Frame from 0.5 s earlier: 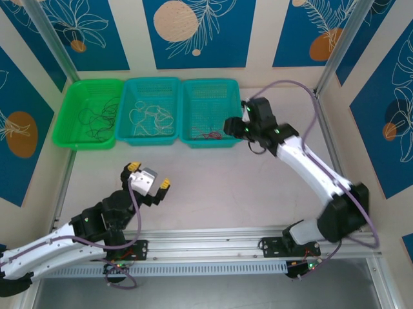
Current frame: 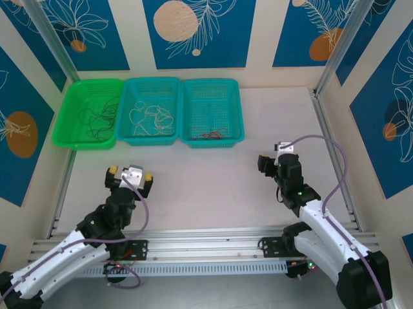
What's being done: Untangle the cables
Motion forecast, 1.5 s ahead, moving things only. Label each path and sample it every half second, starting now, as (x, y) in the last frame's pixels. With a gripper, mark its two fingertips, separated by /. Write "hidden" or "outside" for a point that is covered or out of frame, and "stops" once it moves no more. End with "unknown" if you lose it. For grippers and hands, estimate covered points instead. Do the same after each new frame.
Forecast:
robot's left gripper: (118, 167)/(145, 173) (120, 165)/(144, 169) (116, 160)/(140, 162) (123, 150)/(145, 151)
robot's right gripper: (264, 155)/(281, 156) (267, 151)/(287, 154) (264, 145)/(285, 146) (262, 144)/(283, 145)

